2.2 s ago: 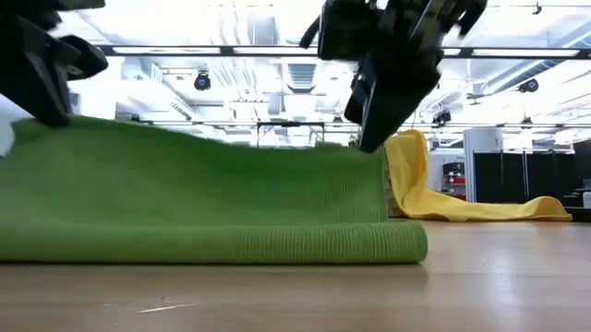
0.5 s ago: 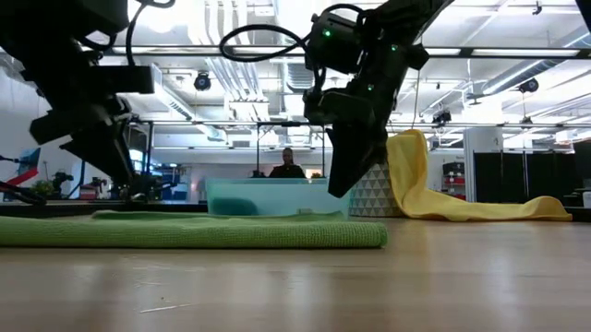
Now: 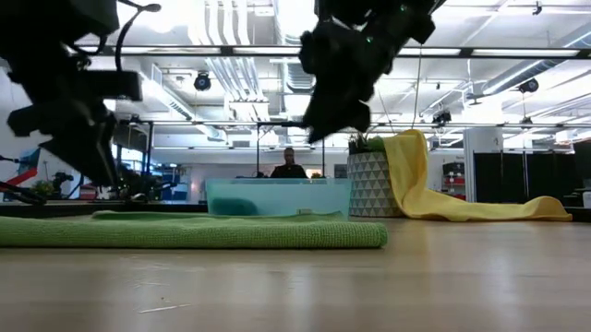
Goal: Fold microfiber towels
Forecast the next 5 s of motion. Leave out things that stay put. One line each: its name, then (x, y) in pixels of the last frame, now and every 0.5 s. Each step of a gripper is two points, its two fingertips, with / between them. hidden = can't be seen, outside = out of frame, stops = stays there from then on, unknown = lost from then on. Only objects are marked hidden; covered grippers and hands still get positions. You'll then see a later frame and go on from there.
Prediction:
green microfiber towel: (189, 229) (189, 229) (189, 230) (189, 229) (189, 228) (189, 228) (187, 230) (178, 236) (171, 241) stops
robot's left gripper: (115, 183)/(110, 187) (112, 208)/(112, 208) (117, 224)/(117, 224) (130, 213)/(130, 213) (137, 218)/(137, 218) (146, 187)/(146, 187) (114, 222)/(114, 222) outside (117, 139)/(117, 139) (207, 197)/(207, 197) (336, 207)/(336, 207)
robot's right gripper: (301, 130)/(307, 142) (286, 175)/(286, 175) (305, 239)/(305, 239) (312, 244)/(312, 244) (314, 245)/(314, 245) (300, 197)/(300, 197) (316, 208)/(316, 208) (362, 241)/(362, 241) (364, 196)/(364, 196) (402, 188)/(402, 188) (502, 169)/(502, 169)

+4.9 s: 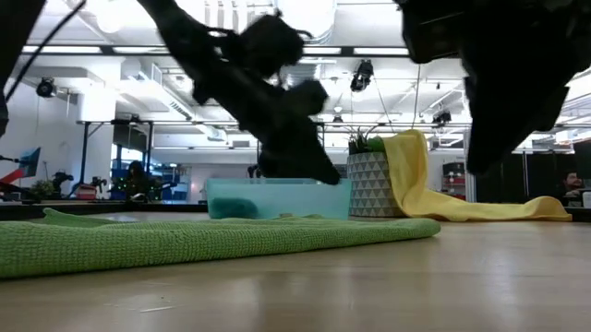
green microfiber towel: (171, 241) (166, 238) (143, 237) (143, 237) (157, 241) (166, 244) (166, 244) (166, 244) (175, 248) (162, 252) (169, 239)
robot's left gripper: (337, 185)/(337, 185) (270, 216)/(270, 216) (202, 179)/(202, 179) (70, 215)/(70, 215) (18, 248)/(18, 248) outside outside outside outside outside outside
robot's right gripper: (479, 175)/(479, 175) (522, 148)/(522, 148) (438, 109)/(438, 109) (367, 71)/(367, 71) (366, 70)/(366, 70) (353, 17)/(353, 17) (354, 14)/(354, 15) (354, 16)/(354, 16) (354, 17)/(354, 17) (354, 16)/(354, 17) (323, 24)/(324, 40)

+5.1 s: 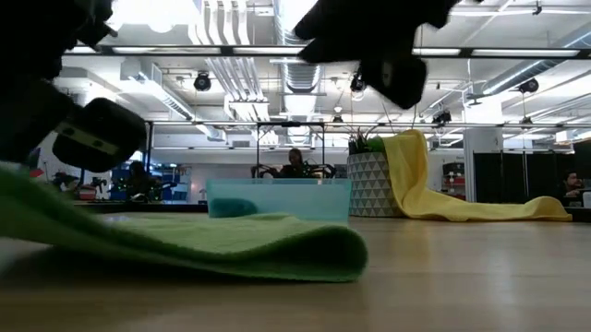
green microfiber towel: (171, 236) (161, 183) (171, 156) (169, 156) (153, 173) (149, 185) stops
robot's left gripper: outside outside (59, 6)/(59, 6) (96, 44)/(96, 44) (120, 75)/(120, 75) (135, 81)/(135, 81) (137, 75)/(137, 75) (137, 81)/(137, 81) (136, 88)/(136, 88) stops
robot's right gripper: (296, 50)/(299, 64) (247, 199)/(247, 199) (285, 239)/(285, 239) (286, 120)/(286, 120) (297, 88)/(292, 111) (216, 101)/(225, 97) (142, 195)/(172, 147) (144, 188)/(167, 154) (144, 193)/(146, 191) (109, 227)/(141, 193) (125, 235)/(153, 202)

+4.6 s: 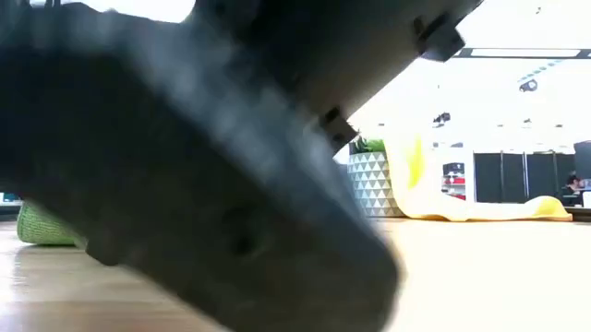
green microfiber towel: (148, 188) (148, 186) (152, 183) (171, 152) (185, 146) (205, 181) (210, 192) (216, 204) (228, 209) (237, 212) (242, 218)
robot's left gripper: (136, 87)/(136, 87) (136, 87)/(136, 87) (134, 92)/(134, 92) (82, 74)/(82, 74) (74, 60)/(74, 60) (72, 146)/(72, 146) (127, 148)/(127, 148) (131, 171)/(131, 171) (139, 180)/(139, 180) (133, 195)/(133, 195) (130, 210)/(130, 210)
robot's right gripper: (110, 243)/(144, 204) (136, 236)/(157, 209) (157, 144)/(157, 144) (253, 74)/(253, 74) (297, 68)/(297, 68) (307, 118)/(307, 118) (296, 146)/(296, 146) (298, 169)/(298, 169) (304, 186)/(304, 186) (306, 194)/(306, 194) (307, 200)/(307, 200)

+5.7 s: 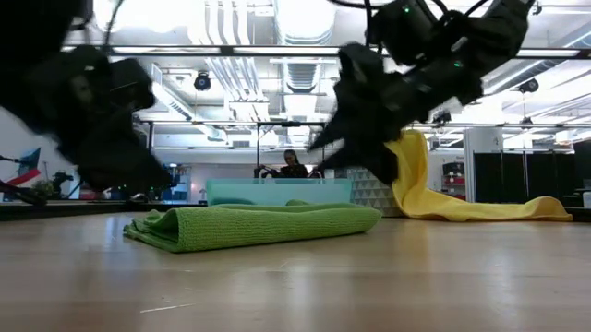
green microfiber towel: (249, 226) (249, 227) (248, 228) (247, 228) (246, 228) (245, 229) (245, 230) (240, 228) (237, 225) (231, 224) (226, 224)
robot's left gripper: (173, 185)/(173, 185) (212, 225)/(212, 225) (187, 202)/(187, 202) (171, 229)/(171, 220) (166, 232)/(166, 232) (170, 225)/(170, 225) (170, 216)/(170, 216) (125, 225)/(125, 225) (122, 228)/(122, 228) (105, 234)/(105, 234) (100, 231)/(94, 210)
robot's right gripper: (308, 154)/(314, 170) (347, 224)/(348, 226) (339, 202)/(340, 204) (328, 190)/(329, 192) (327, 189)/(328, 191) (273, 173)/(275, 174) (258, 223)/(259, 224) (258, 221)/(259, 221) (258, 220)/(260, 221) (255, 215)/(256, 216) (251, 192)/(253, 193)

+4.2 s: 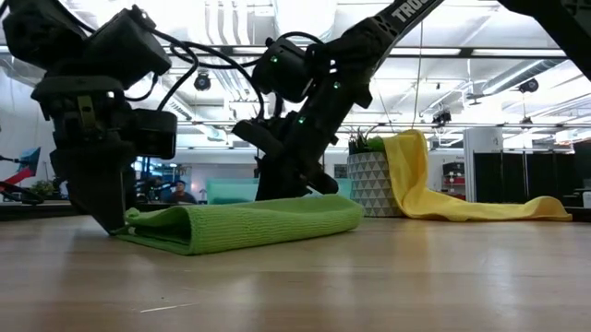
green microfiber towel: (235, 224) (229, 224) (225, 224) (223, 224) (223, 224) (217, 225) (210, 224) (204, 226) (208, 228) stops
robot's left gripper: (114, 234)/(114, 234) (105, 235)/(103, 228) (75, 221)/(67, 197) (168, 159)/(168, 137) (282, 192)/(282, 192) (259, 221)/(259, 221) (248, 223)/(248, 223) (231, 222)/(231, 222) (223, 192)/(223, 192) (118, 185)/(118, 185) (100, 138)/(100, 138)
robot's right gripper: (256, 217)/(257, 218) (255, 215)/(256, 216) (253, 164)/(255, 165) (308, 132)/(309, 133) (363, 137)/(365, 140) (344, 114)/(345, 117) (243, 169)/(245, 171) (224, 236)/(227, 237) (273, 199)/(276, 201) (380, 124)/(380, 127) (361, 100)/(361, 104)

